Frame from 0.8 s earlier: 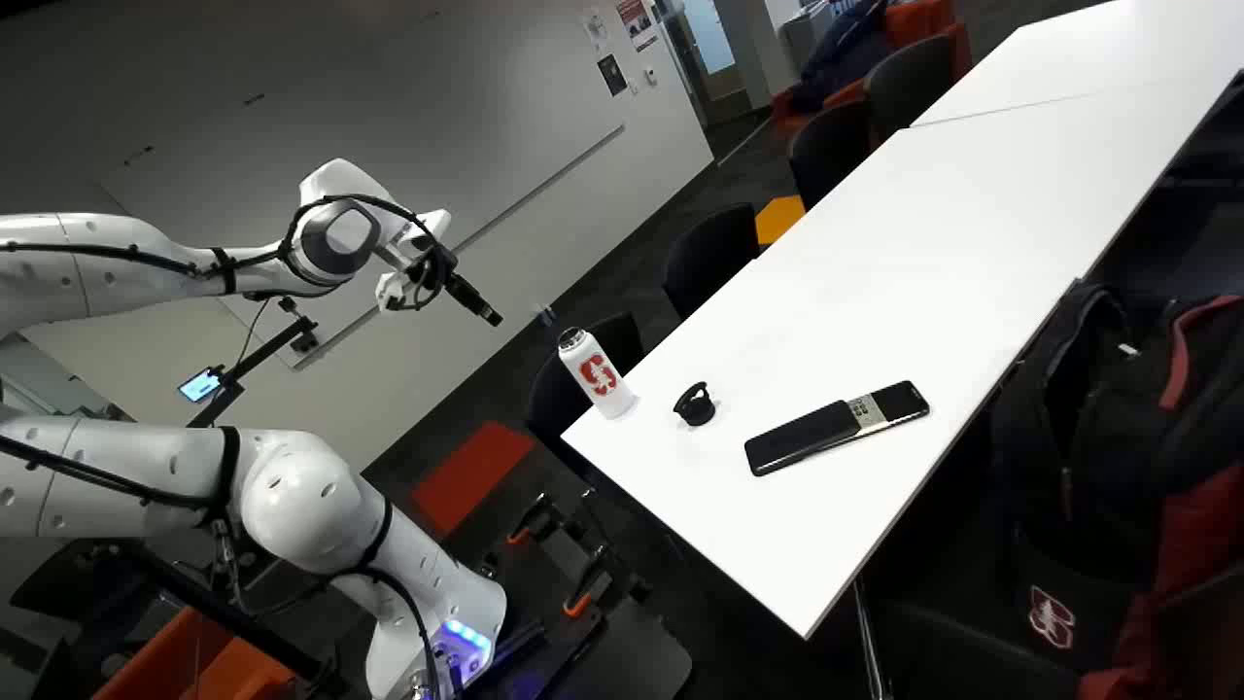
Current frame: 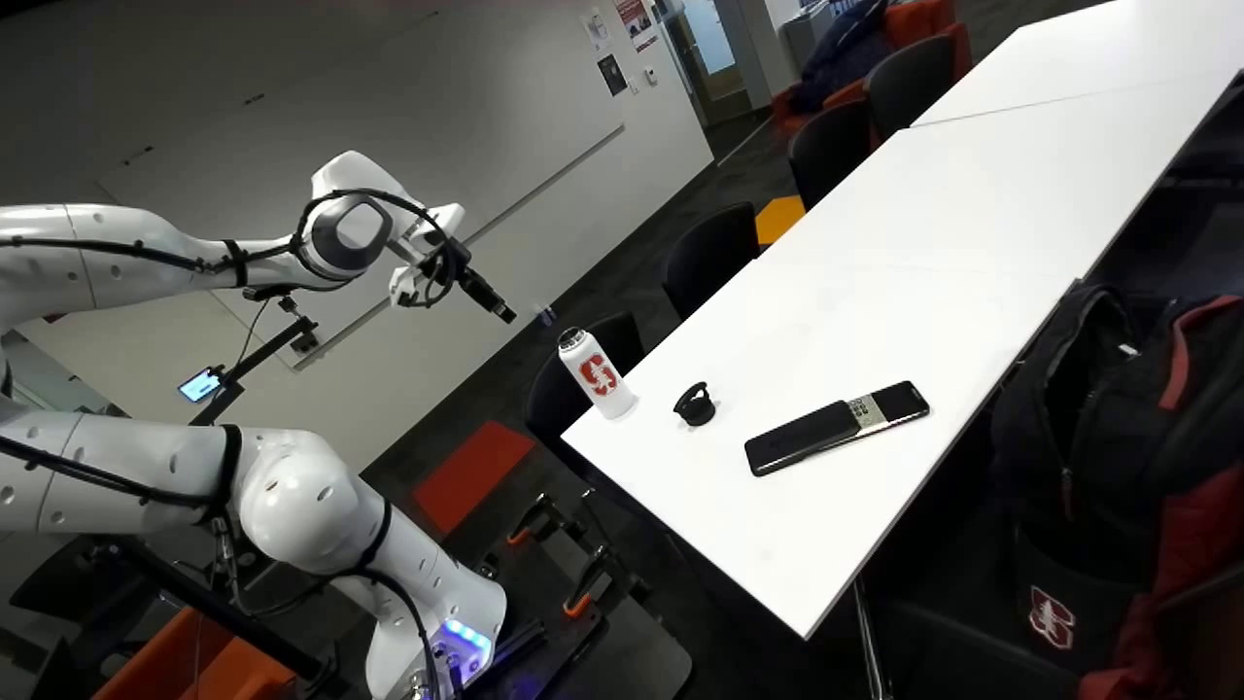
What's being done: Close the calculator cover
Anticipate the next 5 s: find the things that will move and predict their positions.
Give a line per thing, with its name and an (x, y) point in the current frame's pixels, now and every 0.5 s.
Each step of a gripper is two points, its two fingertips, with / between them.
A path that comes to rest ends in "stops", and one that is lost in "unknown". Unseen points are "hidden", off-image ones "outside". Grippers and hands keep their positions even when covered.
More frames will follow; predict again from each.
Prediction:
gripper: (514, 317)/(502, 305) (592, 347)/(580, 327) (631, 381)/(618, 361) (642, 377)/(628, 358) (717, 385)/(699, 366) (769, 405)/(750, 387) (774, 409)/(762, 395) (799, 418)/(797, 415) (818, 423)/(818, 423) (833, 420)/(833, 420) (853, 414)/(853, 414)

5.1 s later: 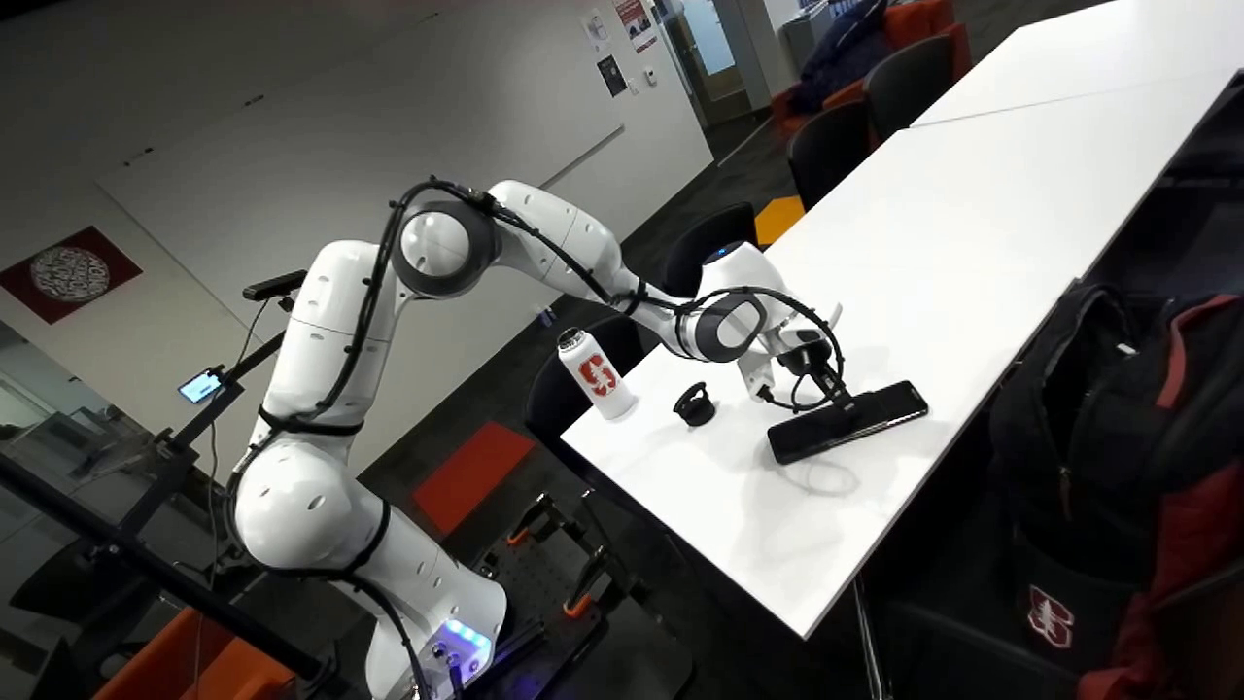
black calculator cover: (826, 428) (833, 424) (834, 424) (834, 424) (834, 424) (834, 424) (836, 423) (841, 422) (846, 420) (863, 415) (872, 413)
gripper: (856, 414)/(856, 414) (892, 415)/(892, 415) (899, 408)/(894, 402) (852, 411)/(838, 391) (810, 421)/(803, 413) (788, 435)/(788, 435) (768, 445)/(768, 445) (767, 451)/(767, 451) (779, 448)/(778, 447) (802, 441)/(802, 441) (811, 438)/(811, 438)

